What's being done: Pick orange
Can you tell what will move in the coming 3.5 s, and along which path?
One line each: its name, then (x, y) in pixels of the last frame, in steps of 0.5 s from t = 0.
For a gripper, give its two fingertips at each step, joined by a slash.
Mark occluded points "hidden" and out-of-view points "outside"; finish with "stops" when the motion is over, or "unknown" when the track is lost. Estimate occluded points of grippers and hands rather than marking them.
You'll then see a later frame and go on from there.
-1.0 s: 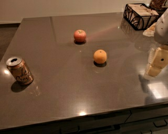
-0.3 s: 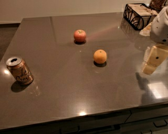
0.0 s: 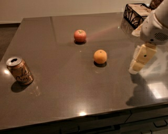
orange: (100, 57) (100, 57) (100, 57) (100, 57) (100, 57) (100, 56) (99, 52) (99, 44)
robot gripper: (132, 72)/(133, 34) (114, 69)/(119, 37) (105, 70)/(110, 40) (100, 70)/(104, 43) (98, 68)/(101, 48) (97, 65)/(99, 50) (98, 60)/(99, 46) (98, 53)/(98, 38)

